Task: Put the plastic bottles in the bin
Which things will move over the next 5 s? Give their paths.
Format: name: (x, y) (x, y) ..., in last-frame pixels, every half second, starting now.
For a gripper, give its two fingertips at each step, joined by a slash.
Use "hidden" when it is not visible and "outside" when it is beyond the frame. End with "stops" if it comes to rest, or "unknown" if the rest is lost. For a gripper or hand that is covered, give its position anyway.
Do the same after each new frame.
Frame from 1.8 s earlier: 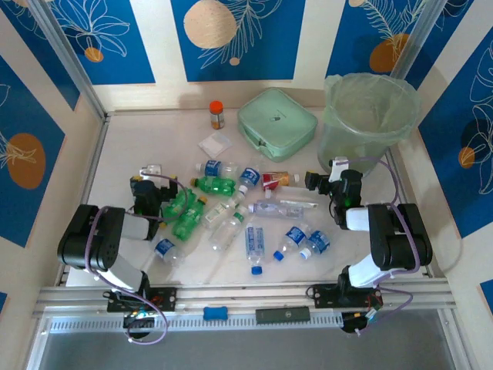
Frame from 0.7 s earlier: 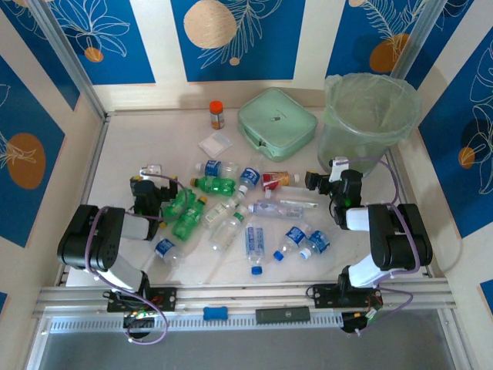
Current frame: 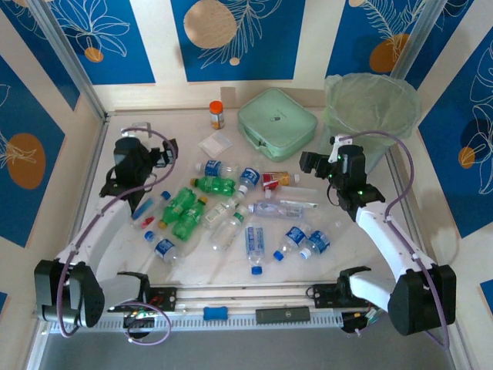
pale purple bottle with white cap: (277, 209) (277, 209) (277, 209) (277, 209) (277, 208) (277, 205) (280, 175) (325, 107) (352, 101) (371, 111) hidden
clear bottle with narrow white label: (294, 197) (294, 197) (294, 197) (294, 197) (294, 193) (295, 189) stops
robot's left gripper: (142, 144)/(171, 141) (197, 174)/(221, 176) (203, 177)/(227, 178) (202, 175)/(226, 176) (202, 174)/(225, 174) (201, 174)/(224, 174) (197, 172)/(222, 173) stops
robot's right gripper: (308, 155)/(335, 158) (289, 190)/(313, 197) (278, 206)/(297, 217) (270, 200)/(281, 217) (272, 197)/(278, 215) (272, 201)/(276, 212) (275, 171)/(281, 180) (311, 105)/(321, 111) (372, 90)/(382, 96) (369, 104)/(379, 110) (365, 86)/(384, 98)

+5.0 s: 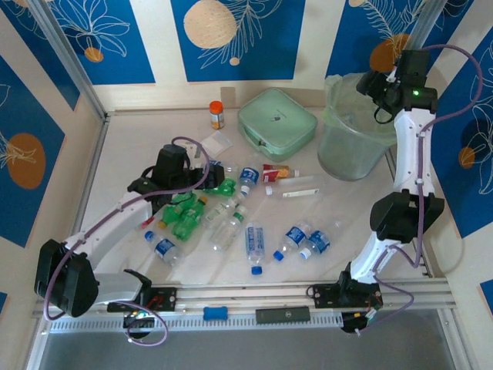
blue-label bottle with white cap: (323, 238) (323, 238) (323, 238) (323, 238) (323, 239) (322, 240) (326, 217) (337, 160) (348, 102) (368, 85) (362, 94)
robot's left gripper: (197, 172)/(221, 172) (198, 173)/(222, 173) (205, 178)/(229, 179) (212, 183)/(235, 185) (212, 184)/(235, 186) (212, 185)/(235, 187) (212, 184)/(235, 187) (210, 183)/(233, 186) (198, 175)/(222, 176) (197, 171)/(220, 169) (192, 190)/(213, 183)
robot's right gripper: (365, 86)/(384, 98) (339, 99)/(360, 107) (306, 164)/(325, 172) (313, 213)/(332, 225) (320, 234)/(338, 248) (317, 234)/(332, 249) (319, 234)/(330, 246) (319, 177)/(332, 185) (333, 96)/(346, 104) (373, 78)/(382, 89) (355, 87)/(365, 97)

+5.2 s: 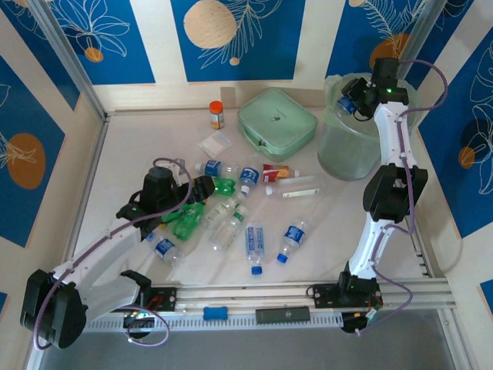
square bottle with red flower label: hidden hidden (149, 211) (149, 211) (149, 211) (144, 210) (144, 209) (144, 207) (155, 191) (187, 166) (211, 164)
robot's left gripper: (191, 188)/(211, 182) (186, 189)/(208, 184) (164, 177)/(190, 175) (131, 190)/(160, 186) (129, 204)/(157, 200) (129, 206)/(157, 204) (131, 209)/(153, 206) (140, 211)/(151, 209) (139, 182)/(150, 179) (182, 161)/(189, 156) (214, 165)/(220, 159)
robot's right gripper: (349, 93)/(359, 103) (350, 83)/(366, 99) (317, 82)/(344, 94) (294, 141)/(318, 151) (301, 149)/(325, 161) (302, 151)/(326, 164) (303, 152)/(327, 165) (305, 151)/(328, 164) (284, 157)/(306, 163) (245, 177)/(264, 170) (222, 191)/(241, 179)

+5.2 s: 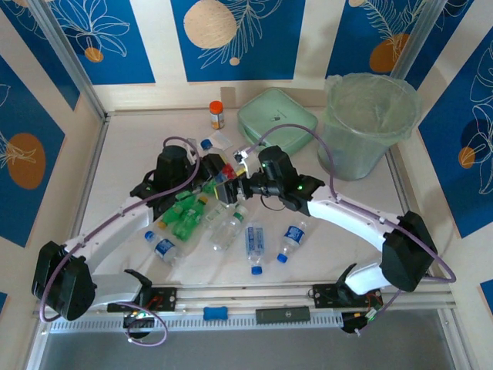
square bottle with red flower label: (220, 166) (223, 165) (250, 149) (313, 110) (359, 91) (373, 93) (359, 106) (356, 125) hidden (354, 128) (354, 128)
robot's left gripper: (219, 168)/(225, 162) (220, 168)/(226, 162) (200, 165)/(218, 152) (178, 172)/(199, 159) (203, 184)/(223, 175) (206, 184)/(230, 180) (203, 186)/(228, 182) (194, 189)/(220, 186) (168, 220)/(196, 213) (152, 257)/(179, 242) (156, 259)/(177, 243)
robot's right gripper: (217, 188)/(236, 175) (219, 185)/(231, 177) (232, 178)/(244, 172) (295, 133)/(309, 132) (354, 96)/(369, 101) (357, 99)/(369, 107) (347, 105)/(364, 118) (339, 90)/(363, 102) (282, 133)/(307, 136) (273, 157)/(298, 160) (277, 159)/(302, 162)

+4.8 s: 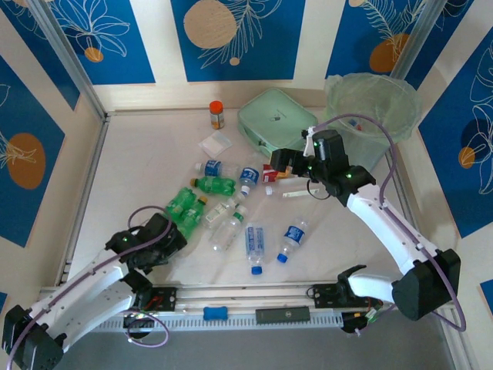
Pepsi-label bottle with blue cap: (166, 249) (162, 253) (160, 245) (172, 212) (198, 180) (215, 171) (220, 174) (228, 174) (277, 157) (326, 109) (373, 90)
robot's left gripper: (155, 260)/(179, 242) (158, 256)/(173, 243) (158, 251)/(168, 243) (160, 210)/(170, 203) (198, 180)/(205, 173) (214, 175)/(220, 167) (218, 179)/(224, 170) (215, 185)/(229, 168) (201, 186)/(221, 175) (208, 186)/(230, 182) (213, 188)/(235, 185)
robot's right gripper: (275, 158)/(300, 161) (277, 158)/(303, 162) (277, 158)/(303, 162) (263, 161)/(285, 162) (230, 187)/(247, 182) (219, 194)/(235, 190) (216, 192)/(227, 188) (220, 191)/(230, 187) (264, 179)/(277, 177) (312, 127)/(328, 128) (354, 101)/(368, 107)

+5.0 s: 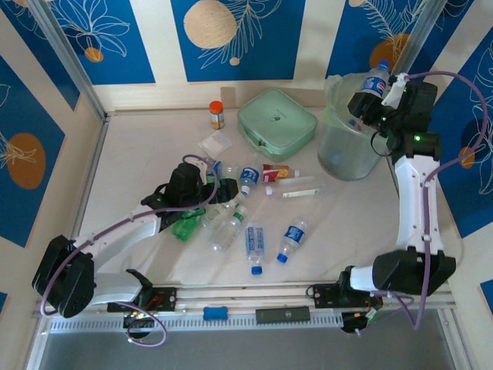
Pepsi-label bottle with blue cap: (373, 90) (373, 94) (355, 120) (340, 134) stops
blue-label bottle with blue cap: (293, 238) (293, 238) (293, 238) (293, 238) (292, 238) (291, 237) (290, 237) (291, 231) (297, 179) (328, 113) (357, 97)
robot's left gripper: (213, 187)/(235, 185) (213, 188)/(235, 186) (211, 189)/(233, 187) (203, 185)/(225, 180) (188, 179)/(209, 170) (187, 183)/(208, 174) (188, 188)/(208, 179) (188, 188)/(208, 179) (180, 184)/(201, 175) (172, 187)/(194, 178) (171, 193)/(193, 184)
robot's right gripper: (355, 101)/(369, 108) (360, 98)/(370, 108) (357, 91)/(373, 109) (330, 111)/(351, 124) (294, 191)/(319, 203) (284, 223)/(310, 235) (283, 227)/(302, 237) (288, 226)/(300, 233) (287, 175)/(298, 180) (319, 94)/(331, 99) (362, 79)/(373, 87)

